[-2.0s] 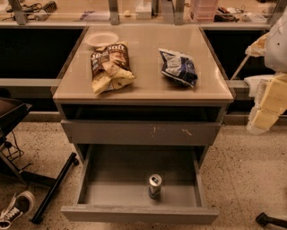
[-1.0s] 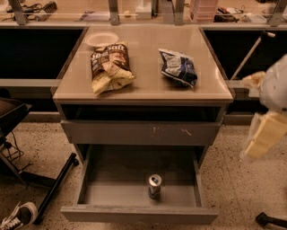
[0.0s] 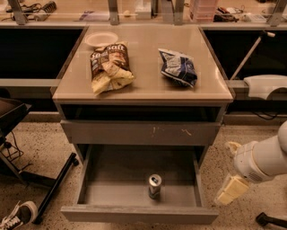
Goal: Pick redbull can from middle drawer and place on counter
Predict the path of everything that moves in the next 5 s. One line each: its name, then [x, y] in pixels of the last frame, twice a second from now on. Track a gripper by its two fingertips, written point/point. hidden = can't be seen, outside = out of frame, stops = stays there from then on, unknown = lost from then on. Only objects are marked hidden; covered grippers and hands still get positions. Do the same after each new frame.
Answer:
robot gripper: [217, 203]/[226, 144] [216, 202]/[225, 144] [196, 208]/[202, 153] [172, 211]/[176, 164] [161, 212]/[165, 168] [163, 206]/[172, 164] [167, 206]/[178, 164] [162, 207]/[174, 166] [154, 204]/[169, 166] [154, 204]/[168, 167] [150, 204]/[164, 169]

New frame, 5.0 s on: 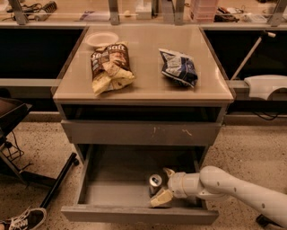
silver and blue Red Bull can: [155, 186] [155, 186] [155, 186] [156, 184] [158, 181] [156, 163] [150, 146] [149, 143] [154, 127] [160, 89] [158, 47]
robot gripper: [150, 204]/[164, 169] [150, 202]/[162, 170] [150, 195]/[158, 174] [151, 189]/[157, 176] [153, 185]/[158, 172] [151, 169]/[156, 155] [143, 152]/[150, 136] [142, 149]/[149, 133] [147, 133]/[154, 117] [152, 93]/[160, 78] [150, 50]/[159, 34]

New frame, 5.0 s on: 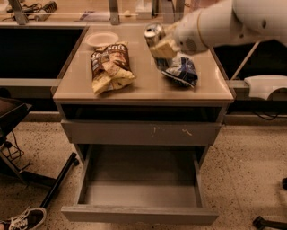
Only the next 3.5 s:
silver and blue Red Bull can: [158, 47] [155, 29] [152, 31] [151, 34] [151, 35] [150, 38] [148, 45] [141, 52]
robot gripper: [150, 50]/[159, 34] [146, 33]/[156, 19] [144, 35]/[154, 22] [144, 36]/[153, 26] [143, 37]/[153, 27] [142, 39]/[151, 27] [139, 44]/[148, 25] [135, 50]/[154, 22]

